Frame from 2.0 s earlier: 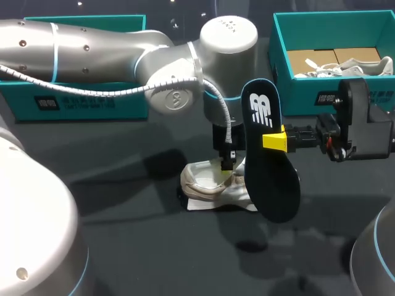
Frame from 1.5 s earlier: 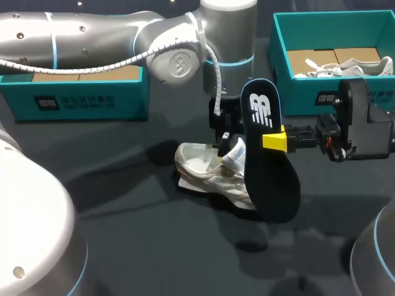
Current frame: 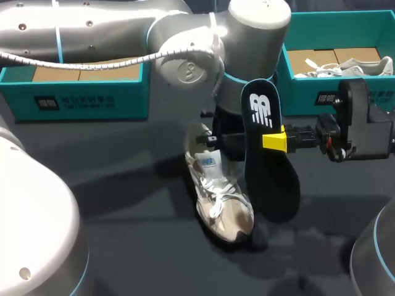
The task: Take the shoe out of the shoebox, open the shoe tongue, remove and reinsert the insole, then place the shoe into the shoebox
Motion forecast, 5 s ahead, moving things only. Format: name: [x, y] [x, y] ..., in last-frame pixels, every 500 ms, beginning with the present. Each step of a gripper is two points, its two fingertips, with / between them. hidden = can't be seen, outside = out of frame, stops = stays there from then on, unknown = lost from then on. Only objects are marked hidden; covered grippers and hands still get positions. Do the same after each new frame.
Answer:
black and blue insole: [269, 152] [269, 152] [269, 152] [269, 152] [269, 152] [269, 152] [269, 152] [269, 152] [269, 152] [286, 136] [296, 121]
robot's left gripper: [221, 167]/[220, 167] [219, 173]/[218, 173] [220, 175]/[219, 175] [230, 178]/[224, 177] [262, 149]/[230, 153] [257, 133]/[223, 144] [269, 110]/[237, 129] [262, 106]/[234, 127] [248, 96]/[228, 121] [243, 84]/[230, 110] [229, 78]/[223, 106]
robot's right gripper: [261, 142]/[261, 141] [261, 142]/[261, 141] [261, 142]/[261, 141] [261, 142]/[261, 141] [261, 142]/[261, 141] [261, 142]/[261, 141] [261, 142]/[261, 141] [261, 142]/[261, 141] [261, 142]/[261, 141] [269, 136]/[269, 135] [290, 103]/[290, 103]

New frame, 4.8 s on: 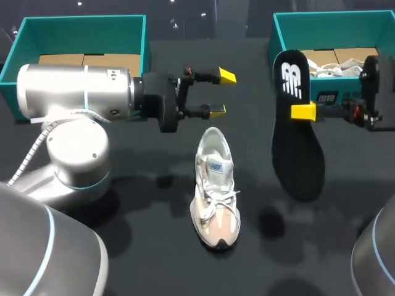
black and blue insole: [296, 127] [295, 113] [298, 99] [288, 99] [275, 102] [265, 100] [259, 100] [257, 98] [245, 97] [229, 97] [224, 92]
robot's left gripper: [234, 82]/[225, 109] [228, 79]/[221, 107] [228, 79]/[221, 107] [233, 80]/[227, 109] [240, 82]/[233, 108] [250, 87]/[244, 108] [251, 93]/[248, 105] [254, 98]/[253, 100] [242, 95]/[242, 97] [221, 98]/[220, 100] [216, 93]/[216, 95]
robot's right gripper: [290, 113]/[290, 113] [288, 98]/[288, 97] [291, 78]/[291, 79] [280, 77]/[280, 78] [267, 81]/[268, 83] [257, 79]/[257, 80] [251, 82]/[251, 83] [250, 83]/[250, 84] [255, 78]/[257, 94] [272, 80]/[273, 106] [272, 80]/[273, 107]

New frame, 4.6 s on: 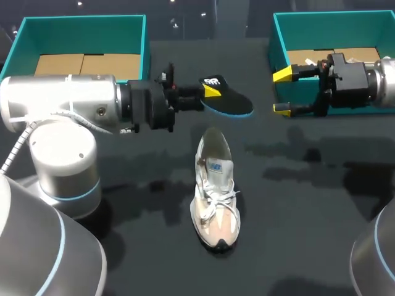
black and blue insole: [226, 97] [223, 91] [221, 84] [218, 77] [214, 73] [215, 80] [216, 92] [217, 99] stops
robot's left gripper: [219, 97]/[219, 99] [216, 92]/[216, 95] [216, 87]/[216, 89] [213, 83]/[213, 85] [211, 74]/[211, 75] [213, 74]/[213, 73] [214, 83]/[215, 82] [215, 88]/[215, 87] [214, 92]/[214, 90] stops
robot's right gripper: [272, 81]/[273, 107] [272, 80]/[273, 107] [273, 80]/[273, 107] [273, 81]/[273, 107] [273, 81]/[273, 107] [273, 81]/[273, 107] [273, 81]/[273, 107] [274, 77]/[277, 101] [266, 56]/[281, 80] [238, 38]/[266, 58] [210, 37]/[250, 50]

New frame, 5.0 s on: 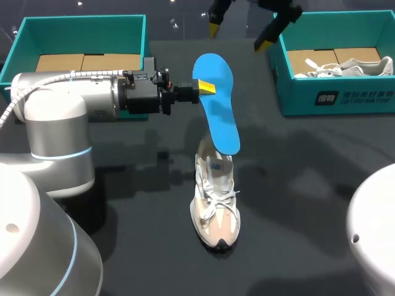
black and blue insole: [217, 102] [217, 102] [217, 102] [217, 102] [217, 102] [217, 102] [217, 102] [217, 102] [217, 100] [212, 91] [203, 76]
robot's left gripper: [214, 91]/[214, 90] [214, 91]/[214, 90] [214, 91]/[214, 90] [214, 91]/[214, 90] [214, 91]/[214, 90] [214, 91]/[214, 90] [214, 91]/[214, 90] [214, 91]/[214, 90] [214, 91]/[214, 90] [210, 86]/[210, 85] [201, 75]/[201, 76]
robot's right gripper: [210, 37]/[250, 50] [196, 47]/[241, 52] [191, 55]/[236, 52] [202, 53]/[246, 55] [214, 55]/[255, 65] [219, 62]/[254, 80] [227, 68]/[255, 91] [236, 67]/[252, 95] [244, 68]/[251, 98] [245, 72]/[249, 102] [248, 74]/[251, 104]

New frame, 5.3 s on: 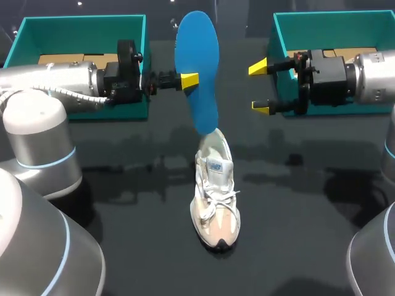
black and blue insole: [198, 70] [196, 67] [196, 72] [195, 78] [194, 83] [203, 85] [210, 86] [213, 87] [214, 88] [215, 88] [220, 86]
robot's left gripper: [198, 77]/[198, 78] [196, 76]/[196, 77] [191, 79]/[191, 81] [189, 81]/[189, 83] [192, 83]/[192, 85] [201, 86]/[201, 88] [208, 86]/[208, 88] [211, 88]/[211, 90] [213, 88]/[213, 90] [212, 89]/[212, 91] [198, 82]/[193, 101]
robot's right gripper: [248, 74]/[251, 104] [248, 74]/[251, 104] [248, 74]/[251, 104] [248, 74]/[251, 104] [248, 74]/[251, 104] [238, 79]/[243, 107] [226, 87]/[228, 109] [214, 92]/[216, 105] [211, 95]/[212, 105] [212, 99]/[212, 101] [217, 100]/[217, 101]

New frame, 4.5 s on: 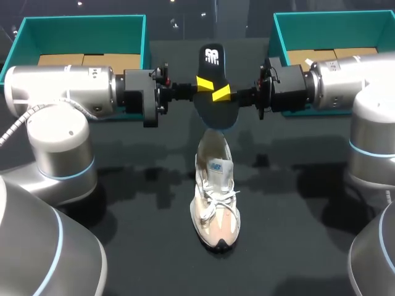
black and blue insole: [215, 88] [220, 86] [225, 85] [228, 84] [228, 85] [233, 84] [229, 87] [225, 90] [221, 93] [217, 96] [214, 99]
robot's left gripper: [212, 89]/[212, 91] [198, 82]/[193, 101] [191, 83]/[182, 112] [171, 79]/[161, 115] [165, 78]/[154, 115] [158, 90]/[150, 122] [161, 102]/[152, 131] [163, 114]/[160, 143] [172, 132]/[168, 160] [182, 134]/[179, 161] [189, 139]/[184, 165]
robot's right gripper: [212, 99]/[212, 101] [217, 100]/[217, 101] [221, 99]/[221, 100] [225, 97]/[225, 98] [225, 95]/[225, 96] [230, 96]/[230, 97] [227, 99]/[227, 99] [222, 108]/[222, 108] [216, 115]/[216, 115] [214, 115]/[213, 115] [211, 120]/[211, 120]

